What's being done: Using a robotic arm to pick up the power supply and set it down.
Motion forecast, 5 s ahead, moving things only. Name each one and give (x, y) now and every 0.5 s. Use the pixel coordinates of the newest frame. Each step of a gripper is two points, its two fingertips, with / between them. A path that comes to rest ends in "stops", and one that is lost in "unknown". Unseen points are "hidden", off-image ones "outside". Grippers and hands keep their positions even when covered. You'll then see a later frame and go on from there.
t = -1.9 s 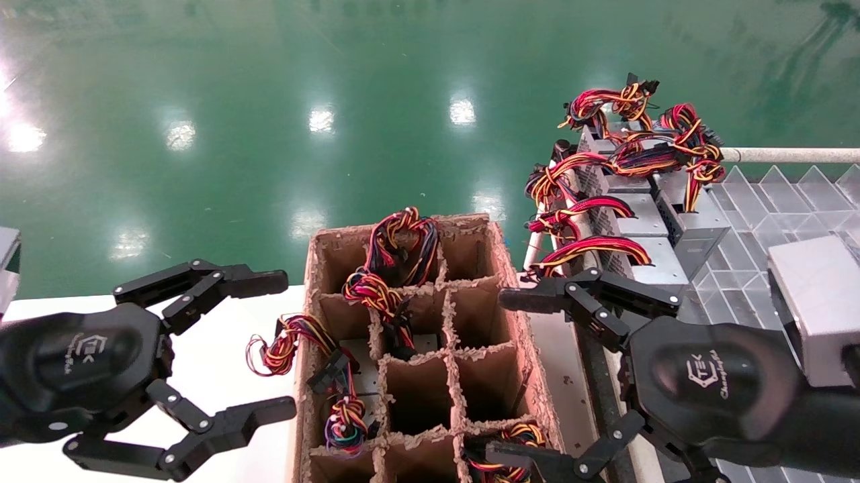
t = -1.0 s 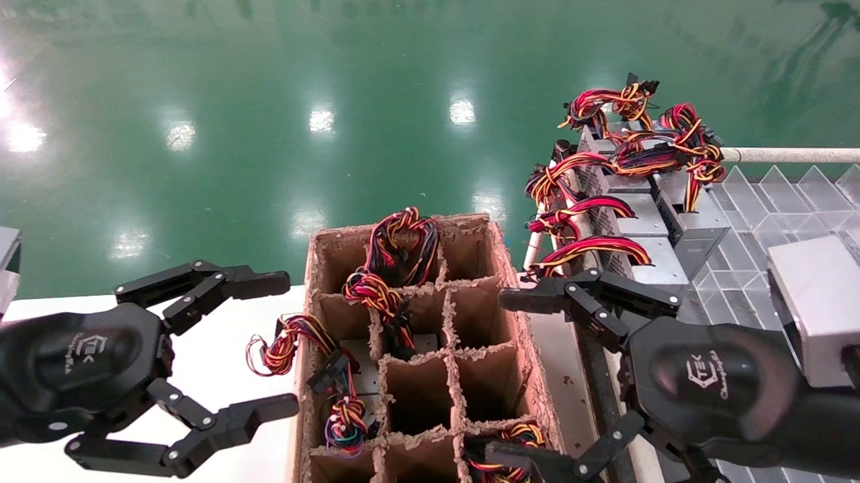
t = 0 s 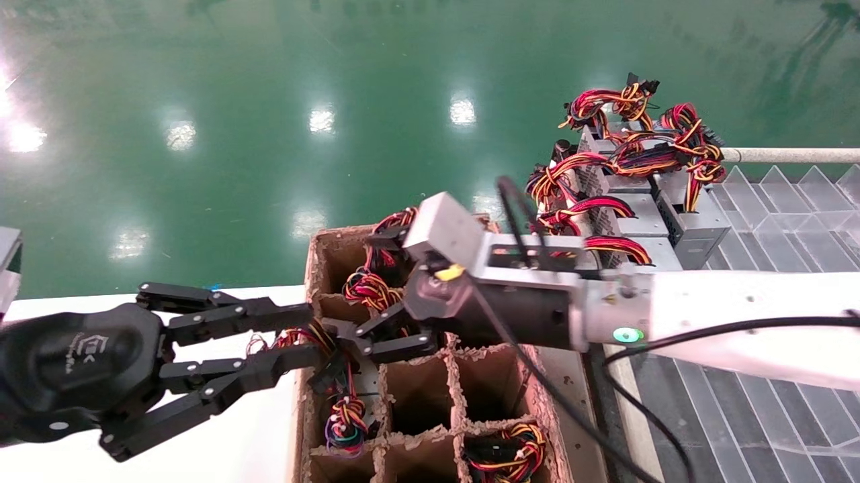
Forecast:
gray power supply with colored cables: (411, 337) (411, 337) (411, 337) (412, 335) (417, 327) (462, 265) (592, 185) (737, 179) (773, 222) (763, 238) (755, 253)
robot's left gripper: (312, 357)/(309, 310) (314, 338)/(313, 326) stops
robot's right gripper: (336, 340)/(365, 272) (334, 339)/(363, 283) (357, 337)/(378, 297) (367, 321)/(377, 303) (383, 288)/(387, 281) (456, 156)/(460, 149) outside outside (849, 89)/(857, 85) outside outside

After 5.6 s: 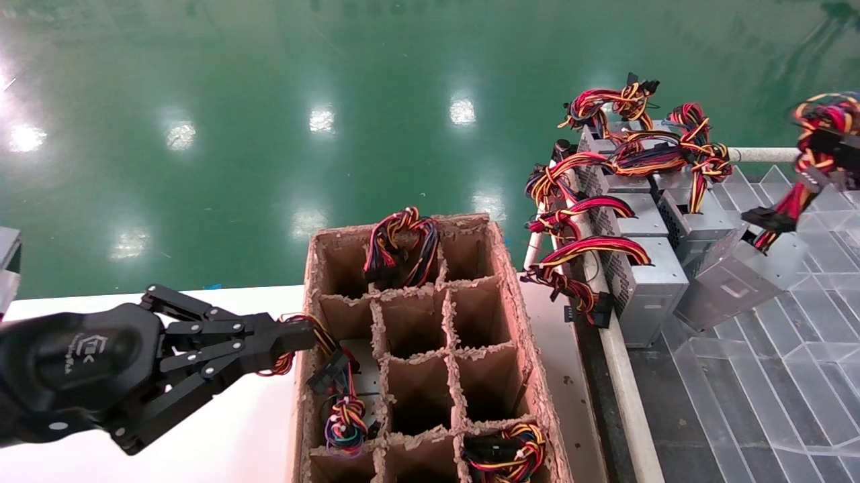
gray power supply with colored cables: (744, 271) (740, 265) (731, 265) (719, 269) (708, 274) stops
robot's left gripper: (314, 335)/(314, 329) (314, 335)/(314, 329) (314, 335)/(314, 329) (314, 335)/(314, 329) (314, 335)/(314, 329) (314, 335)/(314, 329) (314, 335)/(314, 329) (314, 335)/(314, 329) (314, 345)/(312, 320) (307, 372)/(303, 299) (295, 395)/(291, 284)
robot's right gripper: (811, 151)/(818, 148) (783, 135)/(789, 132) (766, 132)/(773, 129) (733, 160)/(739, 157) (725, 162)/(731, 158) (721, 136)/(743, 124) (683, 138)/(726, 110) (608, 203)/(649, 157) (550, 279)/(580, 214) (510, 385)/(525, 289) outside/(498, 353)

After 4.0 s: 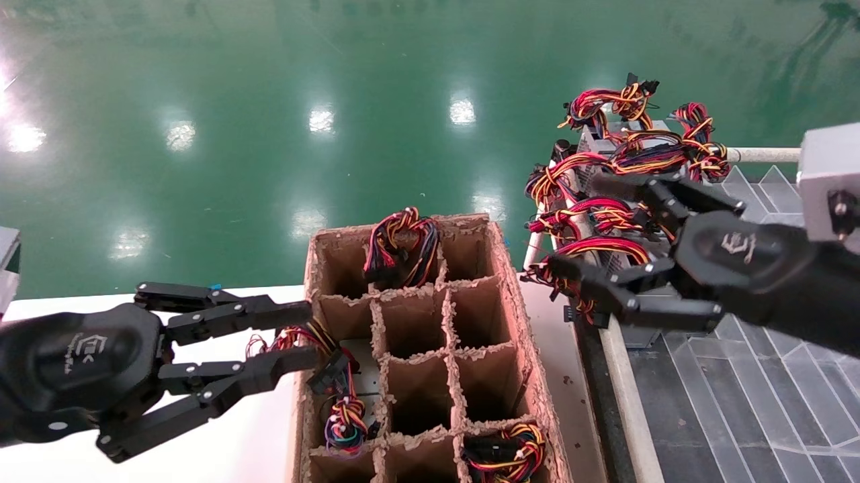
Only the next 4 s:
robot's left gripper: (314, 345)/(312, 320) (307, 372)/(303, 299) (295, 395)/(291, 284) (290, 403)/(287, 280) stops
robot's right gripper: (550, 279)/(580, 214) (510, 385)/(525, 289) outside/(498, 353) (498, 478)/(499, 349) (499, 472)/(500, 345) stops

